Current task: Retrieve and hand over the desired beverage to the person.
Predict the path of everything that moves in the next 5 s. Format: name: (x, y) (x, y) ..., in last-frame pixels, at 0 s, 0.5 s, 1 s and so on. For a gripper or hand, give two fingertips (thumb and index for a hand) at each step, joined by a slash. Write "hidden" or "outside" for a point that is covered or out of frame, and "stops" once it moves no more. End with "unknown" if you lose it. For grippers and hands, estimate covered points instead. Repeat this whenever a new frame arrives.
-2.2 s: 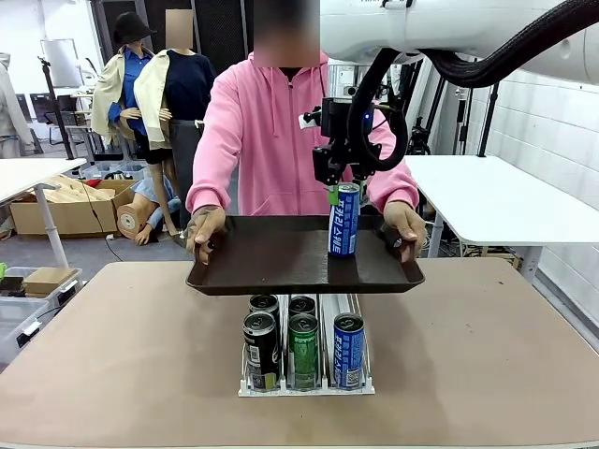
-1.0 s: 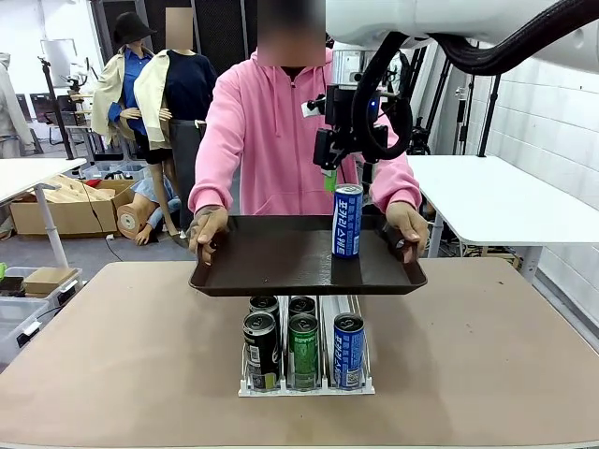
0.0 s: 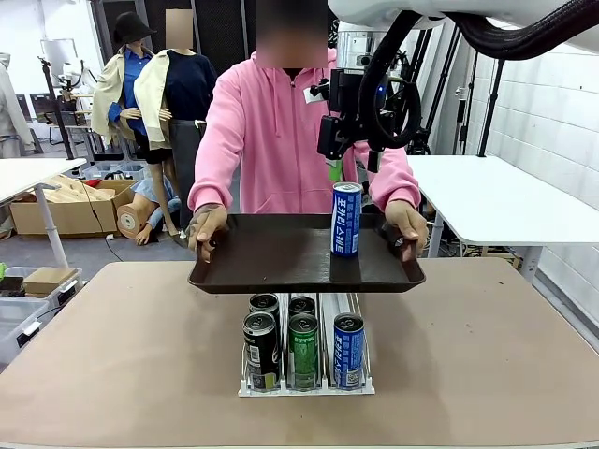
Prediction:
blue Pocari Sweat can: (345, 219) (345, 219) (345, 219) (345, 218) (344, 206) (343, 185) (339, 176) (332, 174) (326, 178) (325, 203) (322, 213)
dark brown serving tray: (306, 254) (306, 254) (306, 254) (305, 253) (306, 239) (307, 217) (307, 204) (305, 197) (304, 196) (303, 220) (300, 230)
hand on the left: (201, 239)/(193, 250) (201, 239)/(193, 250) (202, 239)/(193, 250) (202, 239)/(193, 249) (205, 226)/(196, 237) (210, 204)/(203, 217) (219, 194)/(214, 206) (229, 191)/(229, 202) (239, 194)/(241, 203) (245, 218)/(242, 224) (245, 227)/(239, 233)
hand on the right: (412, 236)/(420, 250) (412, 236)/(420, 250) (412, 236)/(419, 250) (411, 235)/(418, 250) (408, 222)/(415, 237) (405, 200)/(411, 215) (394, 190)/(399, 204) (377, 186)/(381, 199) (363, 188)/(367, 199) (360, 211)/(365, 222) (351, 221)/(368, 234)
robot's right gripper: (372, 172)/(335, 180) (372, 172)/(335, 180) (372, 172)/(335, 180) (374, 170)/(336, 172) (407, 180)/(370, 172) (431, 215)/(403, 194) (471, 246)/(456, 216) (497, 275)/(495, 242) (497, 283)/(498, 250) stops

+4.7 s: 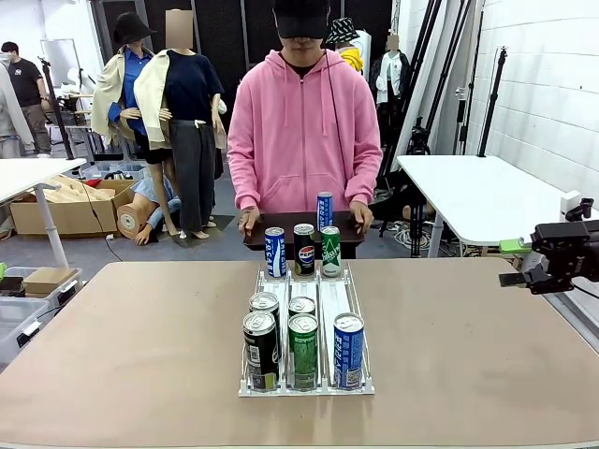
green Chilsung soda can: (330, 251) (330, 251) (330, 251) (336, 217) (340, 180) (338, 161) (337, 161) (337, 162) (336, 166) (335, 193) (332, 236)
hand on the right: (359, 221)/(364, 231) (345, 221)/(371, 236) (326, 231)/(339, 250) (339, 194)/(345, 213) (341, 161)/(349, 174) (329, 151)/(347, 155) (327, 151)/(345, 153) (326, 152)/(344, 153) (326, 156)/(344, 158) (327, 181)/(343, 186) (326, 219)/(338, 233)

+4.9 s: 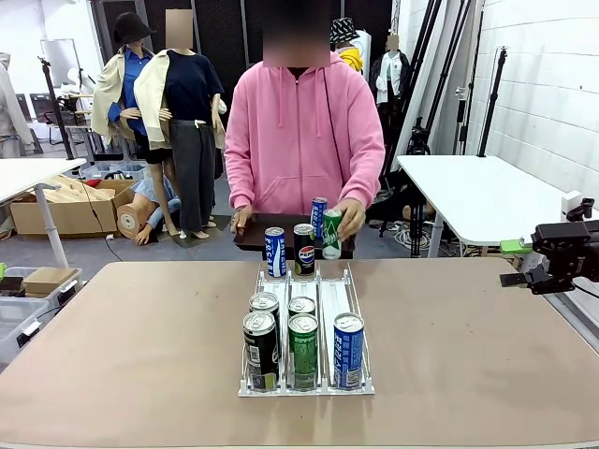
green Chilsung soda can: (332, 234) (331, 247) stops
hand on the right: (327, 216)/(339, 230) (325, 229)/(337, 244) (335, 224)/(344, 241) (348, 216)/(352, 233) (350, 213)/(353, 230) (354, 210)/(356, 227) (358, 210)/(359, 226) (359, 212)/(361, 226) (361, 213)/(363, 227) stops
robot's left gripper: (2, 275)/(20, 284) (2, 275)/(20, 284) (2, 275)/(20, 284) (2, 275)/(20, 284) (2, 275)/(20, 284) (2, 275)/(20, 284) (2, 269)/(22, 282) (19, 245)/(36, 265) (91, 250)/(93, 265) (177, 261)/(161, 267) (259, 283)/(225, 280)

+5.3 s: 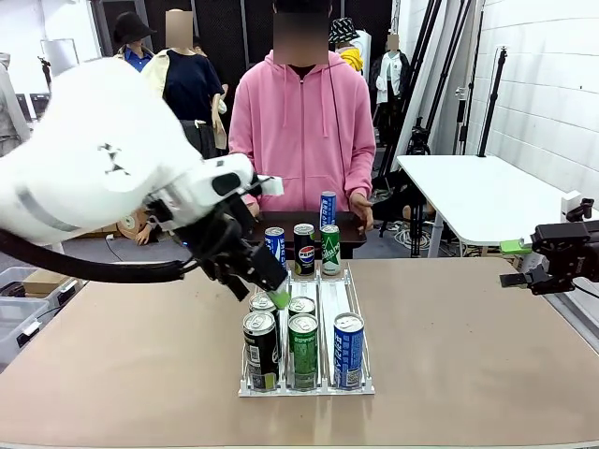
robot's left gripper: (283, 303)/(246, 295) (314, 315)/(274, 304) (332, 315)/(291, 305) (333, 315)/(292, 305) (333, 315)/(292, 305) (332, 317)/(291, 304) (326, 318)/(285, 303) (329, 323)/(286, 307) (327, 331)/(284, 314) (326, 341)/(284, 325) (330, 343)/(288, 327)

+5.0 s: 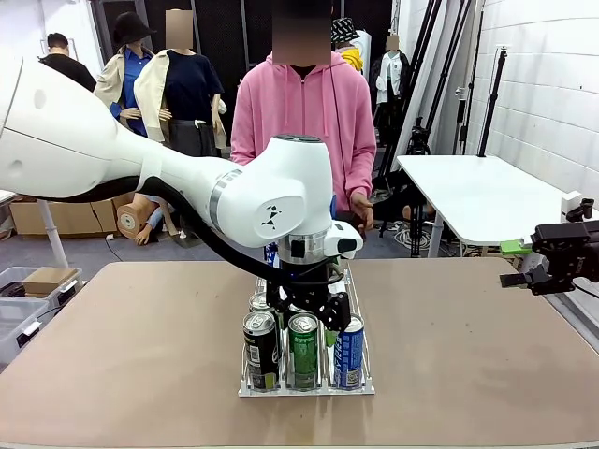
green Chilsung soda can: (303, 352) (303, 352) (304, 352) (304, 352) (304, 352) (297, 322) (283, 269) (253, 232) (201, 233) (148, 241) (134, 246)
green Chilsung soda can: (302, 331) (302, 331) (302, 331) (302, 331) (302, 331) (304, 339) (308, 350) (302, 352) stops
robot's left gripper: (330, 343)/(288, 327) (328, 344)/(289, 329) (318, 344)/(293, 334) (318, 344)/(292, 334) (318, 344)/(292, 334) (312, 316)/(285, 307) (299, 256)/(272, 249) (272, 217)/(243, 212) (217, 219)/(188, 216) (157, 227)/(126, 225) (148, 231)/(117, 230)

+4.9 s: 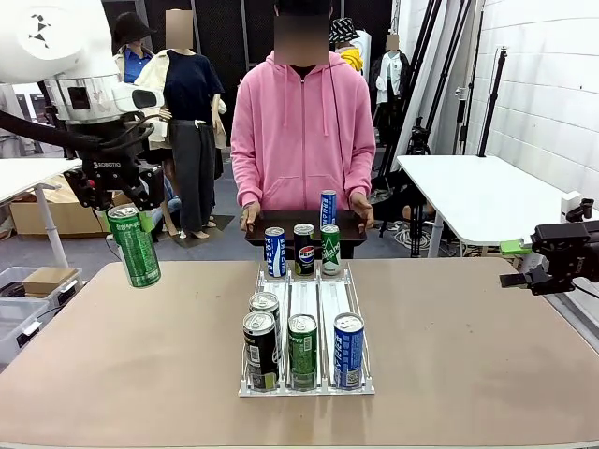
blue Pocari Sweat can: (328, 210) (328, 210) (327, 210) (327, 206) (329, 191) (333, 199) (338, 207) (340, 221) (342, 231) (347, 229) (351, 231)
dark brown serving tray: (306, 227) (305, 227) (305, 227) (304, 223) (305, 211) (304, 223) (303, 235) (303, 252) (303, 265) (311, 265) (314, 265)
green Chilsung soda can: (134, 246) (137, 248) (137, 248) (137, 248) (137, 248) (137, 248) (137, 248) (144, 247) (155, 242) (191, 223) (236, 217)
hand on the left: (250, 223)/(242, 229) (250, 223)/(242, 229) (249, 222)/(242, 228) (249, 217)/(241, 224) (245, 203)/(238, 211) (235, 206)/(223, 218) (225, 208)/(208, 225) (218, 225)/(199, 241) (213, 239)/(192, 254) (222, 240)/(202, 254) (219, 236)/(201, 253)
hand on the right: (366, 214)/(369, 228) (365, 214)/(368, 228) (364, 214)/(367, 227) (365, 209)/(368, 223) (371, 193)/(373, 210) (381, 192)/(385, 220) (391, 191)/(398, 229) (401, 202)/(407, 242) (408, 210)/(414, 252) (415, 207)/(420, 250) (420, 209)/(424, 252)
robot's left gripper: (147, 231)/(116, 230) (150, 232)/(119, 231) (149, 232)/(118, 231) (149, 232)/(118, 231) (149, 232)/(118, 231) (149, 232)/(118, 231) (149, 232)/(118, 231) (151, 234)/(120, 233) (168, 225)/(137, 225) (203, 205)/(173, 203) (249, 203)/(221, 202)

